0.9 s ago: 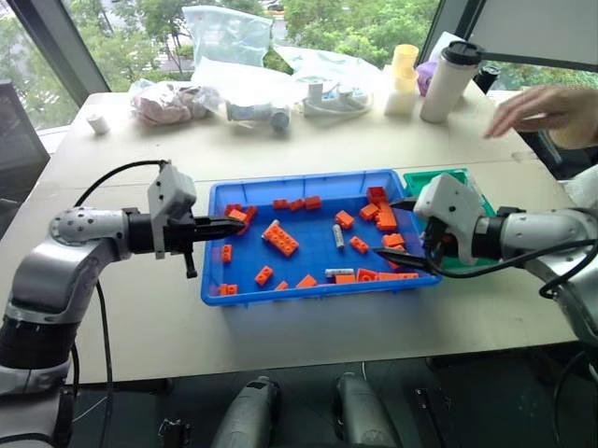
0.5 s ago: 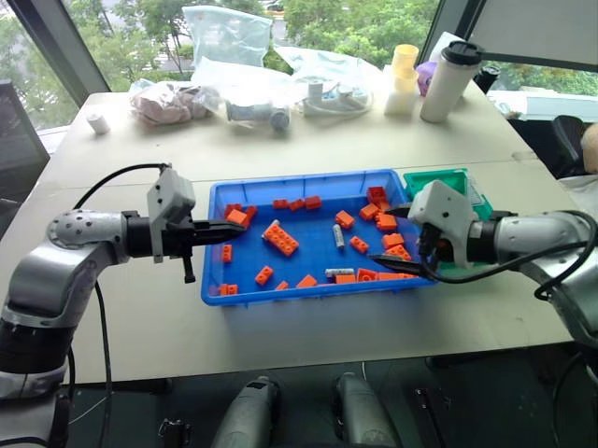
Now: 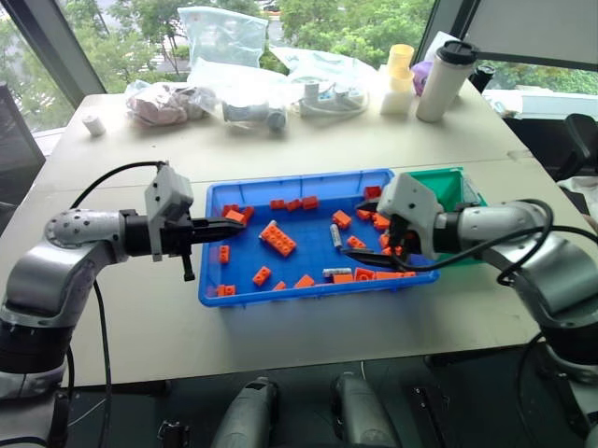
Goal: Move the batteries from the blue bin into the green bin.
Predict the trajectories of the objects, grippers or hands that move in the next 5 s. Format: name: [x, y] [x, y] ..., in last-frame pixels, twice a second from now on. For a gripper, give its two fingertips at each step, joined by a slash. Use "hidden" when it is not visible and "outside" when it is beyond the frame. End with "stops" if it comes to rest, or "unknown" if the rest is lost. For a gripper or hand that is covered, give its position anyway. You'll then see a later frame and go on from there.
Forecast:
gray battery: [267, 230] [270, 230] [269, 230] [268, 230] [267, 231] [267, 231] [266, 231] [260, 232] [278, 226] [374, 193] [444, 197]
long orange brick: [278, 239] [279, 239] [289, 233] [298, 227] [305, 224] hidden hidden hidden hidden [308, 224] [309, 224]
left gripper: [246, 228]/[244, 224] [234, 220]/[232, 217] [238, 220]/[236, 217] [241, 220]/[240, 217] [243, 220]/[241, 217] [237, 221]/[235, 217] [235, 220]/[233, 216] [235, 219]/[233, 216] [237, 219]/[235, 216] [246, 219]/[245, 215] [259, 215]/[257, 212]
right gripper: [341, 251]/[355, 207] [269, 246]/[281, 216] [278, 238]/[288, 211] [287, 229]/[295, 206] [289, 222]/[295, 198] [267, 241]/[270, 215] [253, 244]/[255, 219] [250, 246]/[250, 224] [267, 235]/[266, 222] [361, 196]/[367, 184] [399, 196]/[414, 171]

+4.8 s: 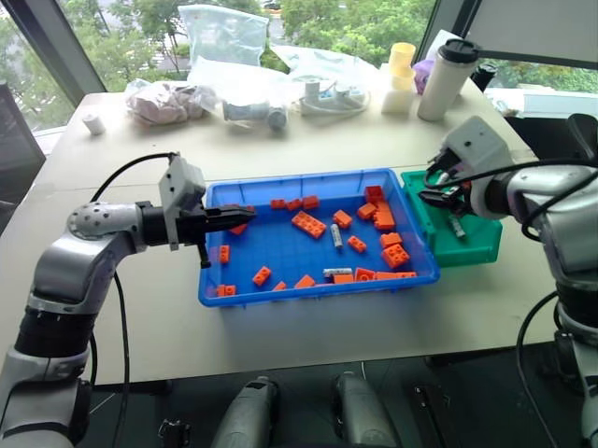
gray battery: [442, 180] [448, 223] [451, 248] hidden hidden hidden [452, 249] [447, 247] [447, 247] hidden hidden
gray battery: [337, 273] [338, 273] [339, 273] [340, 273] [340, 276] [348, 247] [386, 189] [462, 210] [440, 240] hidden hidden
left gripper: [256, 216]/[254, 212] [262, 215]/[261, 211] [266, 216]/[264, 212] [265, 219]/[263, 215] [264, 220]/[262, 216] [264, 220]/[262, 216] [266, 218]/[264, 214] [273, 213]/[271, 209] stops
right gripper: [418, 194]/[428, 171] [371, 199]/[393, 170] [331, 223]/[355, 191] [319, 263]/[334, 233] [328, 281]/[337, 256] [338, 254]/[343, 239] [375, 195]/[381, 184] [448, 203]/[460, 183] [381, 211]/[404, 182] [327, 246]/[340, 221] [335, 255]/[332, 235]

